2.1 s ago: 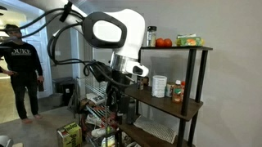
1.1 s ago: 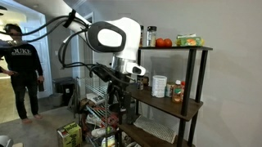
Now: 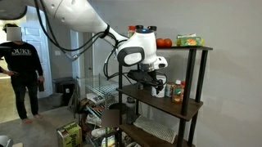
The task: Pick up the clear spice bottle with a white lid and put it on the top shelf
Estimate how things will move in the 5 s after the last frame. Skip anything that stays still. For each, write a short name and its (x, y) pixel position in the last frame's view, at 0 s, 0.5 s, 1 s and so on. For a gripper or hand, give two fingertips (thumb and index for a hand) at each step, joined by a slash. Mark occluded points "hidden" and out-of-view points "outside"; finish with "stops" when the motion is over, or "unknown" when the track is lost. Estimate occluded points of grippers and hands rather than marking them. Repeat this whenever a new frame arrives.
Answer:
gripper: (157, 93)/(145, 88) (160, 93)/(148, 87) (164, 95)/(153, 89) (170, 93)/(158, 89) (172, 92)/(161, 88) (177, 89)/(165, 86) (181, 90)/(169, 87) (180, 90)/(169, 87) (182, 88)/(171, 85) (185, 87)/(174, 84) (185, 88)/(174, 84)

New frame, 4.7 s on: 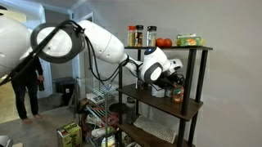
clear spice bottle with white lid: (177, 92) (177, 92) (177, 92) (177, 92) (176, 92) (175, 92) (172, 92) (164, 93) (157, 95) (150, 95) (141, 93)
gripper: (185, 87)/(174, 84) (185, 88)/(174, 84) (185, 88)/(174, 84) (183, 88)/(173, 84) (182, 88)/(177, 86) (182, 89)/(177, 86) (176, 89)/(171, 87) (170, 90)/(165, 88) (162, 91)/(156, 89) (155, 92)/(149, 89) (147, 90)/(141, 88)

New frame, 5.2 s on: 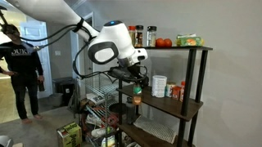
clear spice bottle with white lid: (137, 92) (128, 82) (124, 69) (124, 55) (126, 45) (129, 43) (129, 41) (133, 32) (141, 26) (148, 26) (153, 26)
gripper: (143, 88)/(137, 86) (133, 78)/(127, 76) (129, 65)/(123, 63) (130, 52)/(124, 51) (132, 39)/(127, 38) (134, 38)/(128, 37) (134, 38)/(128, 37) (138, 27)/(132, 27) (146, 21)/(140, 22) (153, 22)/(147, 23) (160, 20)/(154, 21)

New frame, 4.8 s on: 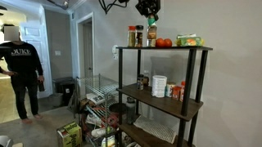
clear spice bottle with white lid: (151, 25) (156, 28) (161, 30) (166, 30) (168, 31) (169, 33) stops
hand on the left: (13, 72)/(17, 74) (13, 72)/(17, 74) (13, 72)/(17, 74) (13, 72)/(17, 74) (15, 72)/(18, 74) (18, 72)/(21, 74) (26, 72)/(29, 74) (34, 73)/(37, 75) (51, 73)/(54, 75) (69, 72)/(71, 74) outside
hand on the right: (39, 80)/(42, 81) (39, 80)/(42, 81) (38, 80)/(42, 81) (39, 80)/(42, 81) (40, 80)/(43, 81) (42, 80)/(45, 81) (49, 79)/(52, 80) (56, 79)/(59, 80) (68, 77)/(71, 78) (79, 76)/(81, 77) outside
gripper: (157, 20)/(151, 21) (163, 22)/(157, 22) (166, 26)/(160, 26) (172, 24)/(166, 24) (174, 26)/(168, 26) (176, 28)/(170, 28) (178, 26)/(168, 27) (179, 21)/(167, 21) (178, 16)/(166, 17) (170, 23)/(159, 23) (156, 39)/(146, 36)

